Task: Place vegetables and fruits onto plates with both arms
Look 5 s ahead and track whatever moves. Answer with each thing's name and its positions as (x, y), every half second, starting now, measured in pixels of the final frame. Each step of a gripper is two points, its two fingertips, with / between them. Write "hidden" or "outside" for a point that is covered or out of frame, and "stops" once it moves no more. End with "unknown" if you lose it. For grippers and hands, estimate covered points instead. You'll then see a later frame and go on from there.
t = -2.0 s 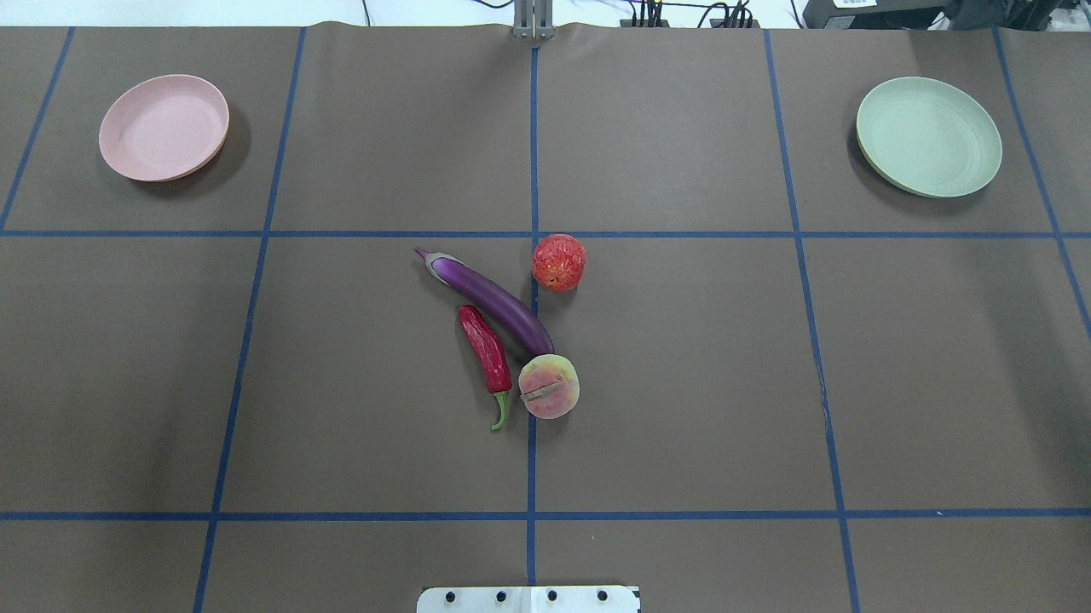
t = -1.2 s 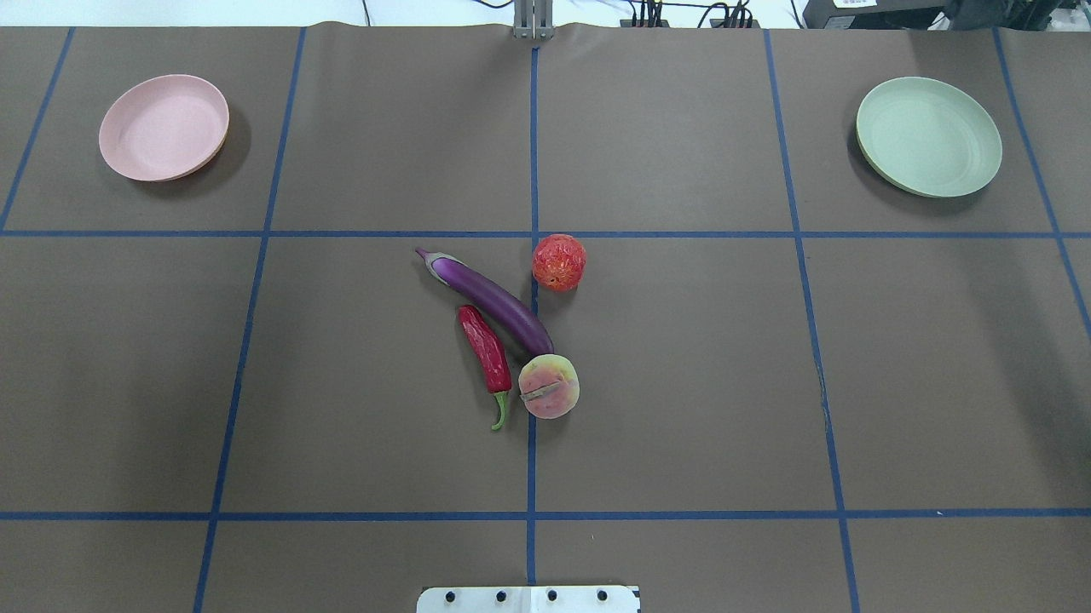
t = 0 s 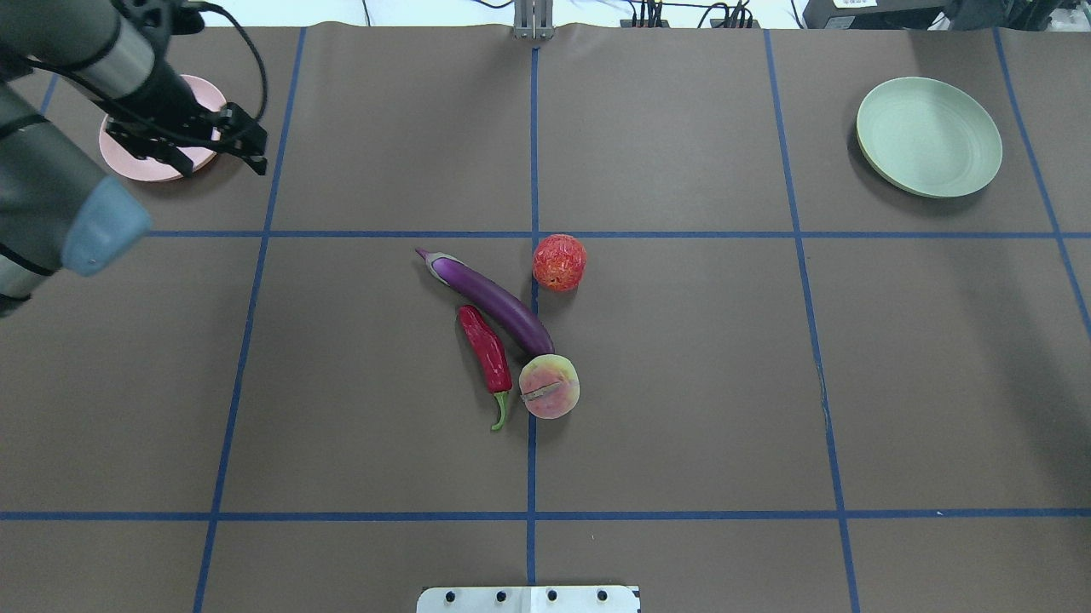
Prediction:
red chili pepper: (486, 359) (486, 359) (486, 359) (486, 359) (486, 359) (486, 359) (486, 359) (482, 350) (476, 335) (424, 282) (335, 196)
robot's left gripper: (194, 172)/(262, 171) (343, 240)/(410, 227) (415, 297)/(480, 281) (454, 330)/(513, 315) (464, 336)/(521, 322) (455, 343)/(510, 330) (460, 356)/(510, 345) (471, 366)/(510, 357) (474, 343)/(495, 338) (418, 287)/(440, 282) (337, 210)/(360, 207)
robot's right gripper: outside (1087, 192)/outside (942, 148)/(1000, 159) (873, 129)/(933, 143) (867, 126)/(928, 140) (867, 126)/(927, 141) (867, 126)/(927, 141) (867, 127)/(927, 142) (861, 125)/(921, 140) (775, 125)/(840, 140) (658, 163)/(724, 176)

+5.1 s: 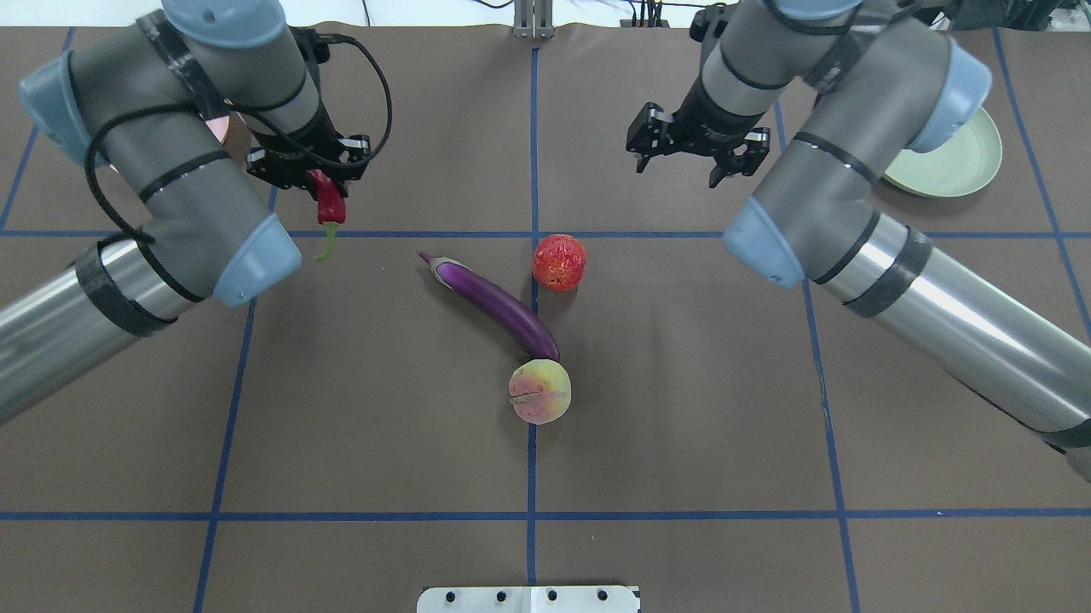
red chili pepper: (324, 186) (243, 120) (171, 63) (151, 84) (156, 103) stops
red pomegranate: (557, 262) (557, 262) (557, 262) (557, 262) (557, 262) (557, 262) (560, 232) (585, 175) (680, 106) (807, 61) (907, 34)
robot's left gripper: (325, 201)/(348, 198) (239, 131)/(261, 130) (163, 80)/(185, 82) (138, 89)/(160, 92) (145, 103)/(171, 108) (115, 84)/(178, 101) (124, 70)/(188, 87) (194, 81)/(259, 87) (312, 157)/(377, 145) (415, 247)/(472, 219) (452, 300)/(506, 270)
robot's right gripper: (646, 167)/(712, 180) (564, 195)/(629, 207) (537, 218)/(598, 231) (532, 231)/(592, 245) (532, 245)/(592, 258) (532, 254)/(589, 265) (530, 240)/(578, 252) (551, 159)/(604, 175) (656, 92)/(712, 101) (794, 52)/(849, 48) (884, 34)/(939, 24)

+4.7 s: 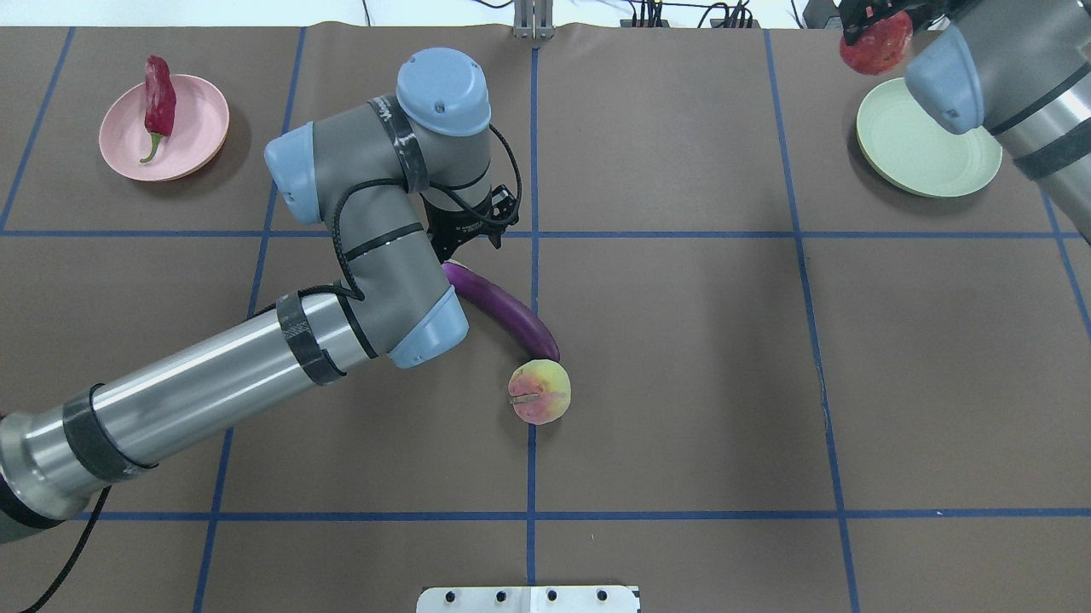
purple eggplant: (496, 305) (496, 305) (492, 311) (481, 276) (429, 188) (342, 113) (247, 55) (205, 72) (187, 93) (184, 107) (184, 107)
red pomegranate: (875, 41) (933, 29) (969, 21) (987, 23) (982, 51) (951, 88) (908, 122) (895, 134) (891, 137) (892, 136) hidden
yellow-pink peach: (539, 392) (539, 392) (535, 407) (511, 401) (504, 399) stops
robot's left gripper: (436, 274)/(491, 244) (457, 312)/(510, 283) (473, 315)/(506, 297) (472, 287)/(493, 275) (420, 187)/(443, 174) (297, 89)/(323, 81) (223, 47)/(250, 42) (194, 64)/(221, 62) (154, 87)/(180, 90) (154, 98)/(183, 102) (138, 83)/(205, 92)
robot's right gripper: (844, 41)/(899, 33) (907, 30)/(960, 19) (949, 21)/(1002, 8) (963, 26)/(1016, 12) (961, 53)/(1013, 40) (922, 98)/(970, 83) (885, 130)/(929, 114) (849, 132)/(905, 118) (831, 93)/(892, 88) (786, 87)/(850, 92) (691, 143)/(757, 155)

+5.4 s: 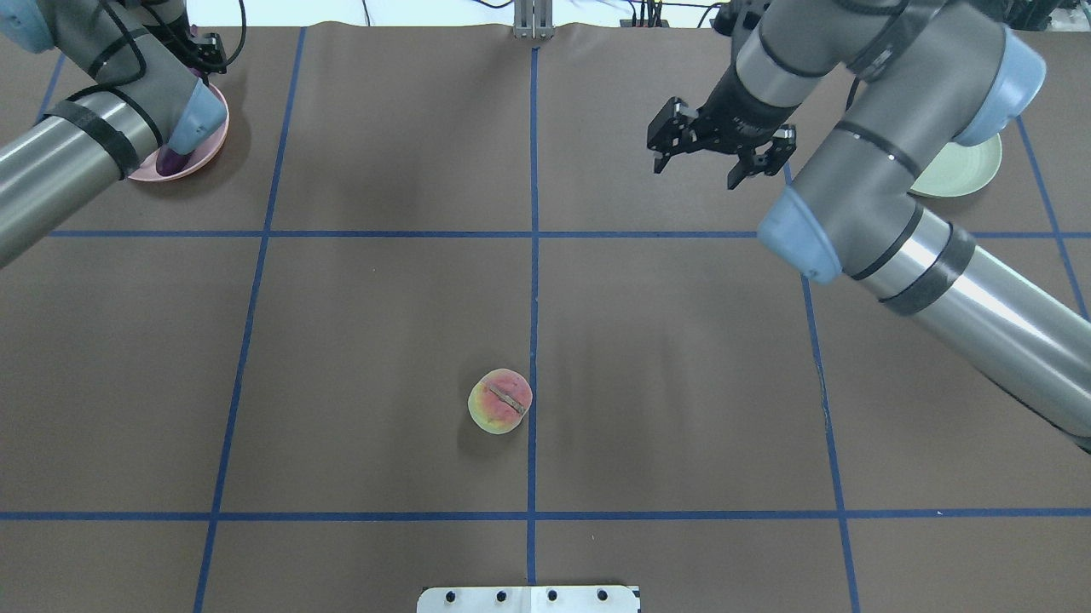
yellow-pink peach: (499, 402) (499, 402) (499, 402) (499, 402) (499, 402) (501, 402) (504, 402) (506, 403) (503, 384) (584, 312) (731, 207)
robot's left gripper: (135, 63)/(204, 68) (144, 51)/(212, 52) (147, 52)/(216, 53) (146, 50)/(215, 50) (145, 50)/(214, 50) (135, 43)/(204, 43) (132, 41)/(202, 41) (132, 41)/(202, 41) (133, 41)/(202, 41) (135, 42)/(204, 42) (38, 60)/(104, 74)
robot's right gripper: (609, 211)/(677, 226) (512, 288)/(581, 304) (464, 349)/(534, 361) (458, 371)/(526, 382) (465, 384)/(532, 394) (469, 398)/(535, 406) (474, 400)/(540, 408) (475, 401)/(538, 409) (475, 390)/(532, 397) (503, 261)/(562, 275) (662, 131)/(721, 140)

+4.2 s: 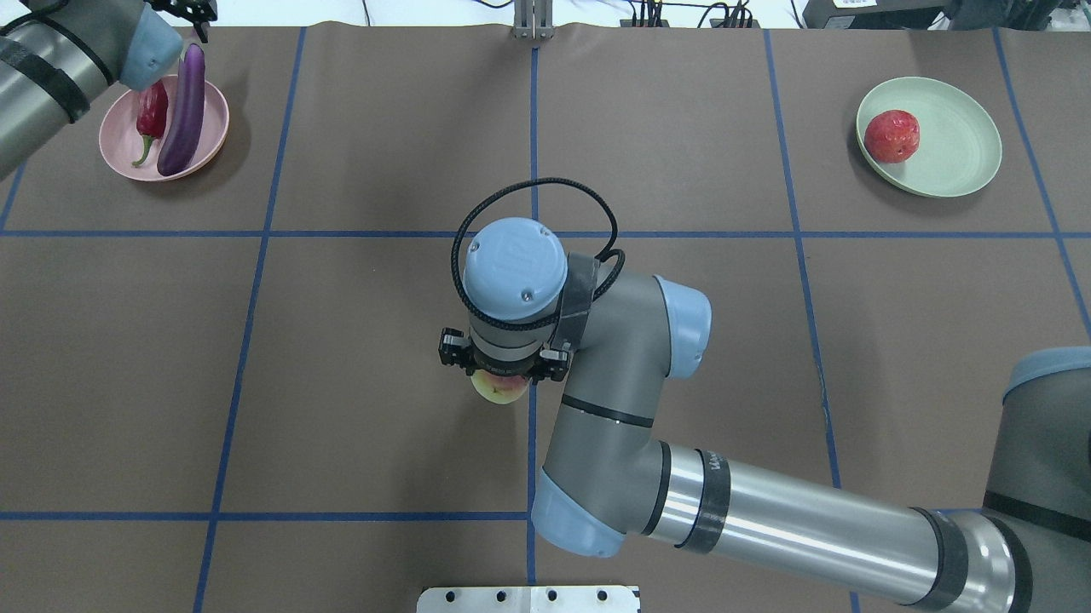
yellow-pink peach: (501, 371) (647, 267) (793, 162) (939, 58) (972, 72) (971, 98) (956, 122) (949, 132) stops
robot's left gripper: (135, 39)/(204, 39) (108, 53)/(176, 59) outside/(51, 68) outside outside outside outside outside outside outside outside
robot's right gripper: (475, 352)/(533, 361) (562, 192)/(621, 206) (745, 95)/(804, 97) (912, 61)/(969, 48) (955, 80)/(1006, 65) (937, 119)/(986, 104) (924, 136)/(979, 122) (986, 92)/(1045, 77) (1089, 97)/outside outside outside

